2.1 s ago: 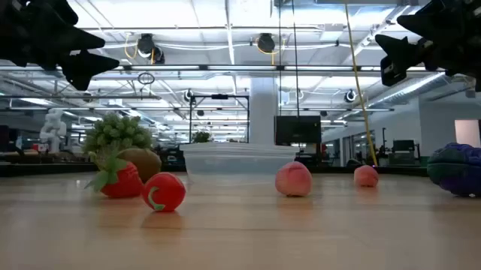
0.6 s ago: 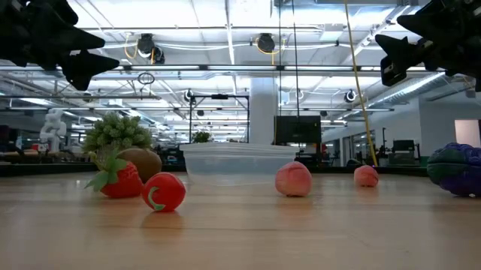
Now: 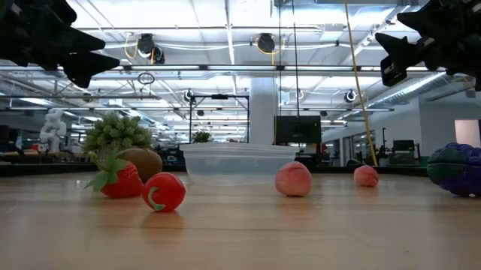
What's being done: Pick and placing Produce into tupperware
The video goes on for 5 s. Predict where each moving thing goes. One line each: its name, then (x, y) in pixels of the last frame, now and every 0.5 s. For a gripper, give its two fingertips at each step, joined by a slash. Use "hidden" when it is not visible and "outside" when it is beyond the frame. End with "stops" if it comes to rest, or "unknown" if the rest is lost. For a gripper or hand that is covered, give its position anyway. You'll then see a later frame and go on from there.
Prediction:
robot's left gripper: (119, 62)/(104, 45) (123, 50)/(111, 31) (121, 3)/outside outside (121, 14)/outside (115, 68)/(127, 55) (118, 103)/(135, 95) (127, 103)/(144, 94) (123, 104)/(142, 95) (127, 105)/(152, 93) (141, 99)/(168, 76)
robot's right gripper: (398, 31)/(379, 48) (402, 13)/(382, 31) outside outside (370, 20)/(366, 42) (359, 13)/(353, 35) outside/(347, 16) stops

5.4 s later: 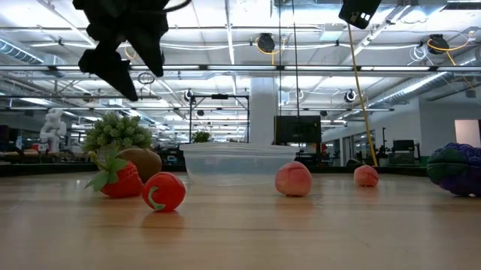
robot's left gripper: (136, 101)/(160, 77) (106, 145)/(129, 137) (127, 150)/(151, 142) (130, 163)/(153, 159) (130, 175)/(151, 175) (134, 173)/(154, 174) (132, 173)/(153, 174) (128, 174)/(148, 175) (136, 174)/(151, 174) (122, 174)/(140, 173) (126, 174)/(140, 172)
robot's right gripper: outside/(348, 17) outside/(341, 12) outside/(340, 10) outside/(337, 9) outside/(334, 6) stops

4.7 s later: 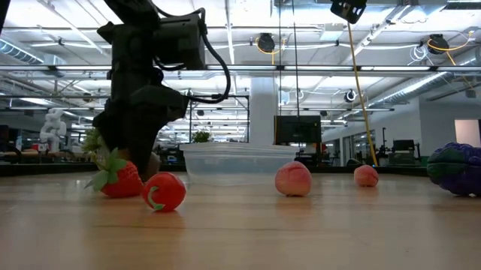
brown kiwi: (136, 165) (141, 160) (184, 110) (220, 82) (224, 134) (217, 150) (221, 152) (223, 163) stops
robot's left gripper: (126, 174)/(141, 172) (131, 169)/(145, 165) (145, 120)/(157, 113) (225, 88)/(239, 74) (215, 145)/(227, 141) (209, 158)/(220, 156) (216, 157)/(229, 154) (228, 141)/(244, 135) (172, 76)/(181, 69) (137, 38)/(142, 31) (139, 37)/(145, 32)
robot's right gripper: outside/(334, 6) outside/(334, 6) outside/(334, 6) outside outside outside outside outside outside outside (422, 38)/(409, 56)

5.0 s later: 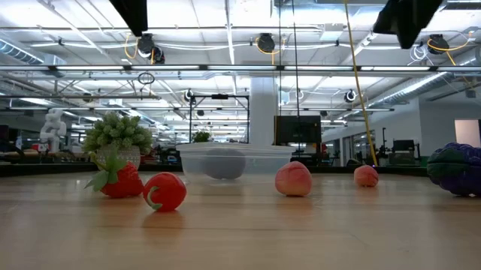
robot's right gripper: (422, 38)/(409, 56) outside/(474, 111) (477, 134)/(448, 144) (470, 128)/(446, 142) (461, 125)/(444, 141) (458, 124)/(441, 140) (434, 115)/(422, 133) (442, 114)/(429, 139) (475, 125)/(442, 154) outside/(448, 182) outside/(452, 212)

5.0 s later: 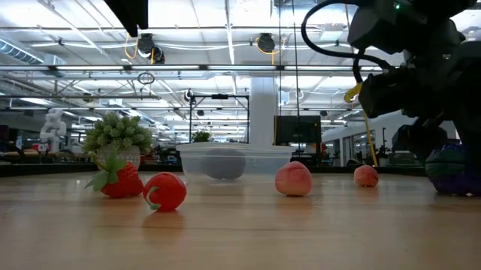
purple grape bunch: (458, 170) (421, 132) (385, 94) (348, 56) (299, 86) (250, 116) (253, 133) (256, 150) (258, 164) stops
robot's left gripper: (135, 37)/(145, 30) (135, 37)/(145, 30) (137, 37)/(146, 30) (146, 36)/(155, 27) (151, 41)/(155, 40) (151, 49)/(153, 51) (151, 52)/(154, 54) (151, 52)/(154, 54) (150, 52)/(153, 54) (131, 51)/(134, 41) (131, 87)/(133, 55)
robot's right gripper: outside/(452, 212) (478, 198)/(453, 208) (441, 164)/(424, 182) (338, 44)/(326, 78) (273, 40)/(267, 62) (237, 116)/(239, 128) (245, 142)/(246, 151) (241, 137)/(242, 147) (229, 105)/(229, 117) (269, 61)/(269, 73) (286, 23)/(283, 42)

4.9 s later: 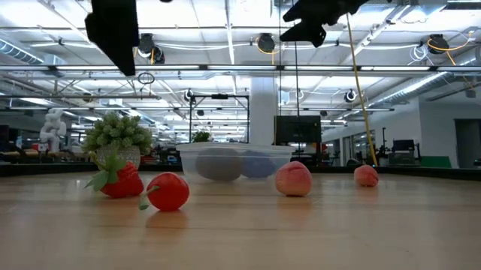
red strawberry with green leaves: (118, 178) (118, 178) (118, 178) (118, 178) (118, 178) (116, 177) (143, 140) (171, 102) (212, 110) (225, 135) (223, 152)
robot's left gripper: (132, 75)/(134, 47) (115, 126)/(121, 99) (114, 179)/(117, 163) (117, 193)/(121, 182) (122, 192)/(127, 182) (126, 190)/(128, 185) (135, 177)/(137, 170) (179, 115)/(180, 111) (225, 116)/(228, 115) (233, 143)/(237, 140) (232, 161)/(238, 159)
robot's right gripper: (285, 26)/(283, 44) (286, 21)/(283, 41) (286, 21)/(283, 41) (286, 21)/(283, 41) (286, 21)/(283, 41) (286, 21)/(283, 41) (286, 20)/(283, 40) (285, 20)/(283, 40) (284, 32)/(283, 46) (284, 45)/(285, 56) (284, 46)/(286, 56)

